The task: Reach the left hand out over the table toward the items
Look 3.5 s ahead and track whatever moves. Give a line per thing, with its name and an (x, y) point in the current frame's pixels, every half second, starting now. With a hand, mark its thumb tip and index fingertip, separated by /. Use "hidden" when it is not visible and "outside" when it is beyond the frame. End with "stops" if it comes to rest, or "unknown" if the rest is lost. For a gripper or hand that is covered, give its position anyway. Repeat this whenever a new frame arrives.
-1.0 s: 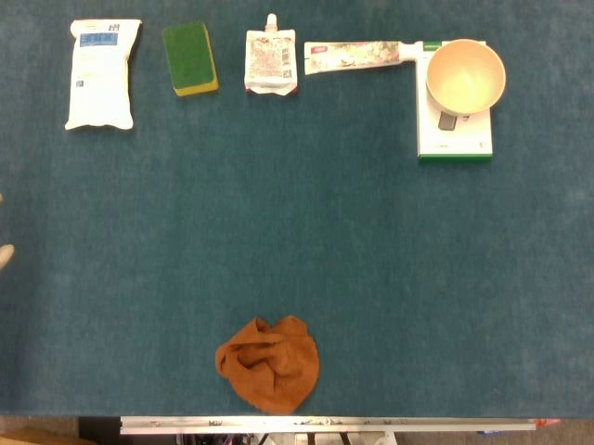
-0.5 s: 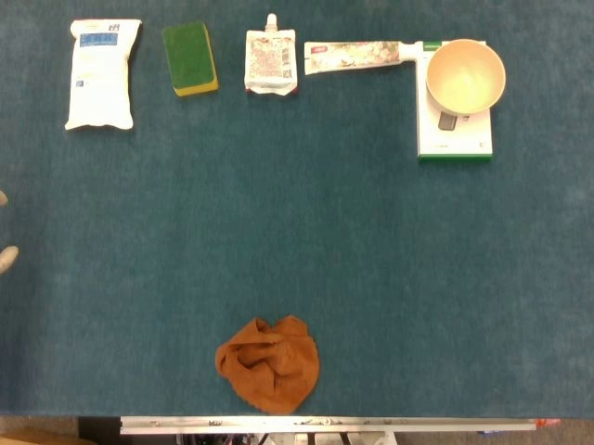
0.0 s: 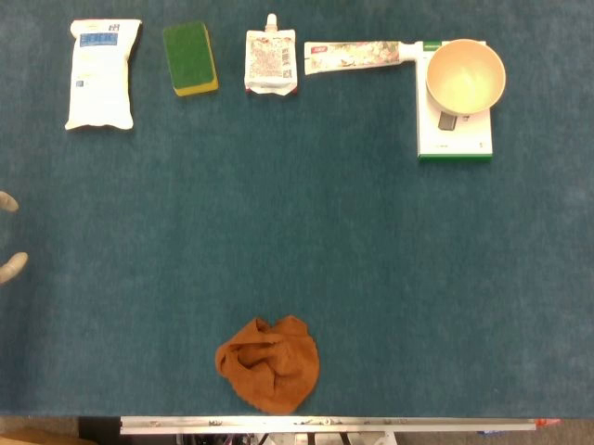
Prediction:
left robot hand: (24, 256)/(16, 208) (51, 257)/(20, 206) (58, 260)/(19, 174) (60, 260)/(14, 162) (72, 261)/(42, 164) (88, 250)/(105, 163) (94, 228)/(170, 173) (95, 221)/(197, 189)

